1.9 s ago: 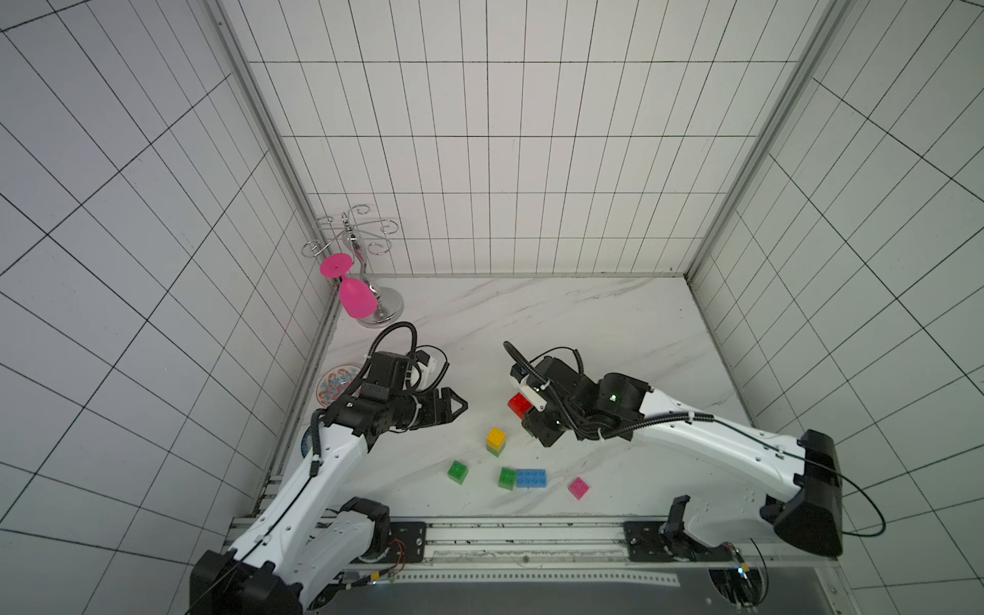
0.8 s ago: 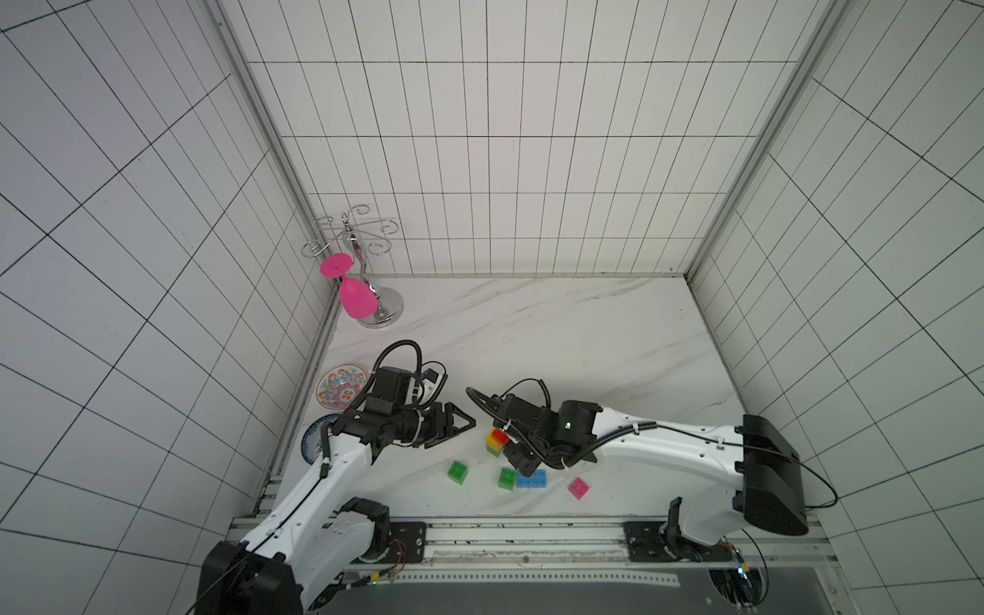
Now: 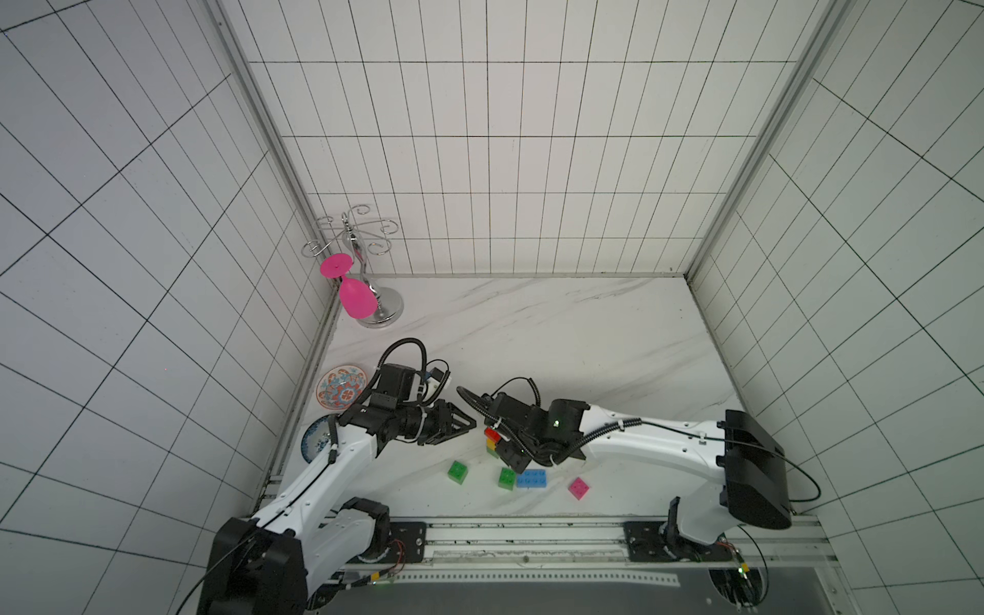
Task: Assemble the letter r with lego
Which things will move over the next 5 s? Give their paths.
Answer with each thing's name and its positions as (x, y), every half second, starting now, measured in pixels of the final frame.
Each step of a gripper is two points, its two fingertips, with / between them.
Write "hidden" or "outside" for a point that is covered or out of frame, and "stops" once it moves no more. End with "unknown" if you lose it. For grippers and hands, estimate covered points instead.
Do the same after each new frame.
left gripper: (477, 424)/(474, 420) (478, 423)/(475, 418) (481, 423)/(478, 418) (486, 424)/(483, 418) (489, 430)/(486, 423) (494, 437)/(491, 428) (498, 440)/(494, 431) stops
right gripper: (498, 452)/(510, 443) (498, 452)/(510, 443) (500, 452)/(512, 443) (500, 454)/(512, 444) (499, 454)/(511, 445) (498, 455)/(510, 446) (498, 455)/(510, 446) (498, 455)/(510, 446) (501, 452)/(515, 442) (506, 447)/(523, 436) (507, 423)/(523, 415)

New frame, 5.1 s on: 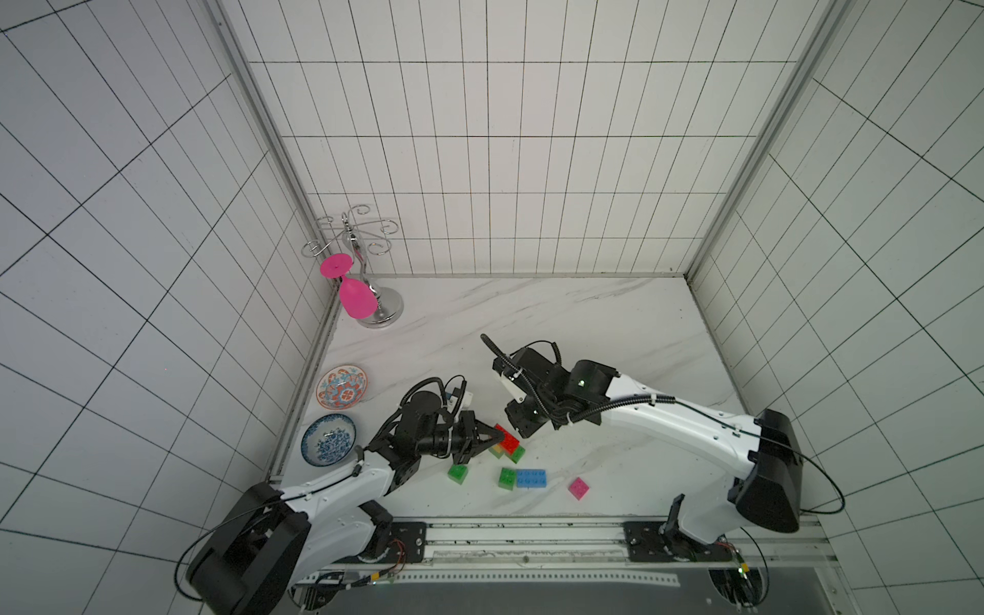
red and green lego piece: (509, 443) (509, 444) (509, 444) (509, 444) (515, 457) (534, 454) (534, 454) (534, 454) (531, 446) (528, 438) (527, 433)
left gripper: (503, 437)/(500, 432) (503, 437)/(500, 431) (503, 436)/(500, 430) (503, 435)/(500, 430) (503, 429)/(500, 423) (501, 424)/(498, 420) (455, 406)/(452, 401) (444, 404)/(441, 400) stops
right gripper: (507, 417)/(523, 411) (498, 422)/(514, 418) (494, 421)/(509, 420) (490, 420)/(506, 421) (497, 429)/(512, 437) (517, 420)/(530, 438) (527, 440)/(546, 458) (518, 450)/(543, 466) (518, 443)/(538, 450) (518, 436)/(533, 435) (516, 427)/(527, 422)

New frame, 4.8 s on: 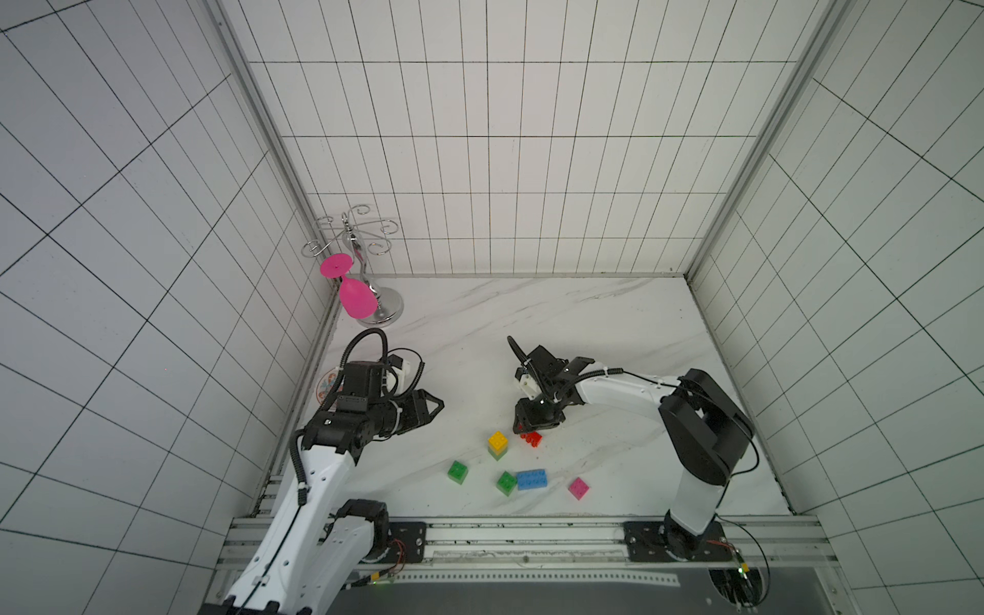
red and green lego piece: (527, 434) (527, 432) (527, 432) (527, 432) (526, 433) (520, 433) (511, 419) (502, 399) stops
right gripper: (515, 430)/(527, 426) (517, 420)/(527, 415) (510, 427)/(526, 441) (509, 425)/(526, 439) (505, 423)/(522, 436) (504, 425)/(518, 427) (509, 412)/(519, 409) (516, 392)/(522, 387) (501, 386)/(511, 386) (486, 390)/(497, 395) (490, 393)/(502, 393)

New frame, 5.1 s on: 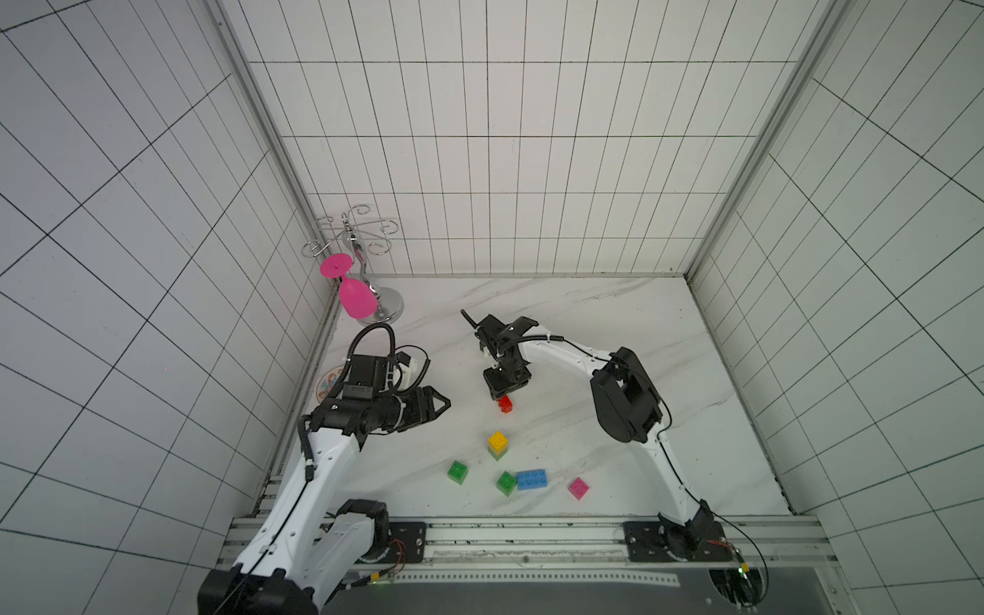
red and green lego piece: (503, 397) (521, 395) (532, 396) (534, 406) (534, 411) (534, 411) (528, 428) (527, 429) (527, 429) (533, 434) (540, 441)
left gripper: (452, 404)/(449, 400) (452, 404)/(449, 400) (453, 403)/(450, 399) (464, 397)/(461, 393) (473, 394)/(470, 390) (468, 400)/(465, 396) stops
right gripper: (490, 394)/(503, 392) (512, 391)/(524, 389) (527, 385)/(541, 397) (532, 387)/(546, 401) (533, 388)/(548, 397) (528, 389)/(538, 389) (525, 400)/(534, 399) (540, 404)/(549, 401) (516, 403)/(525, 401) (522, 418)/(531, 416) (545, 432)/(554, 431)

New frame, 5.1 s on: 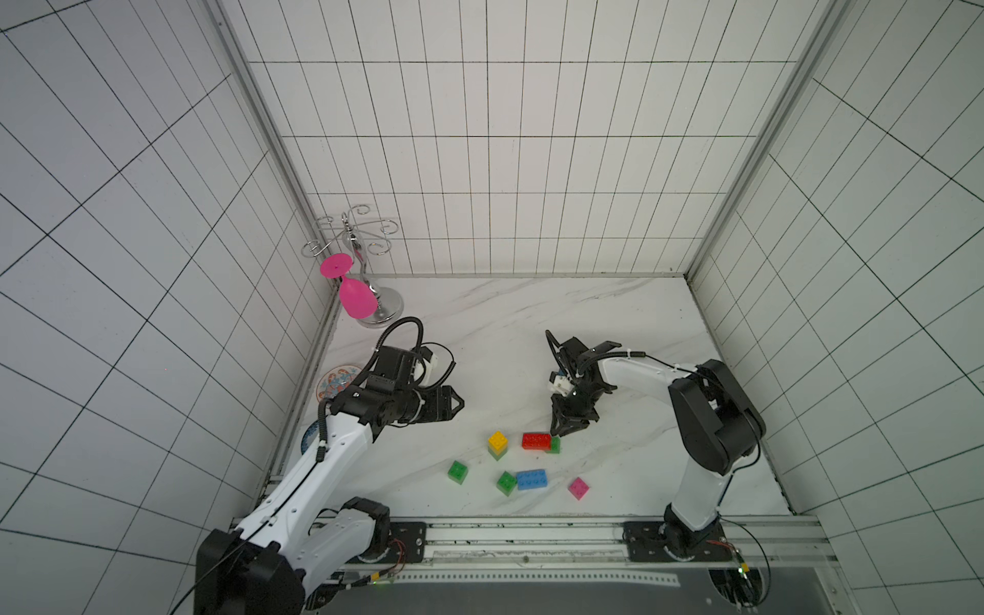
right gripper: (550, 435)/(560, 434) (554, 436)/(571, 440) (557, 436)/(583, 447) (553, 448)/(578, 457) (548, 454)/(572, 459) (545, 456)/(567, 459) (542, 454)/(560, 453) (541, 452)/(558, 450) (540, 450)/(557, 449) (539, 445)/(555, 443) (530, 442)/(543, 436)

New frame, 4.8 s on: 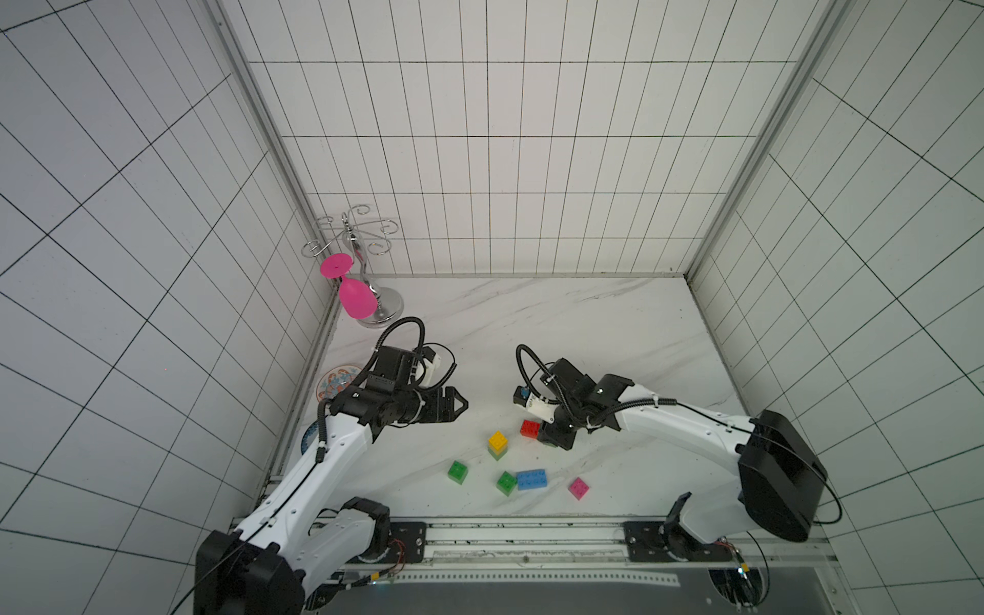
red and green lego piece: (538, 432) (510, 427) (509, 435) (506, 444) (501, 449) (501, 449) (500, 447) stops
left gripper: (469, 406)/(466, 401) (467, 406)/(464, 401) (470, 409)/(467, 404) (474, 409)/(470, 404) (478, 409)/(475, 404) (482, 414)/(479, 410) (483, 415)/(480, 411) stops
right gripper: (538, 440)/(553, 437) (517, 446)/(527, 435) (512, 455)/(524, 446) (506, 464)/(520, 457) (500, 467)/(515, 460) (500, 467)/(515, 460) (500, 465)/(515, 457) (500, 461)/(515, 454) stops

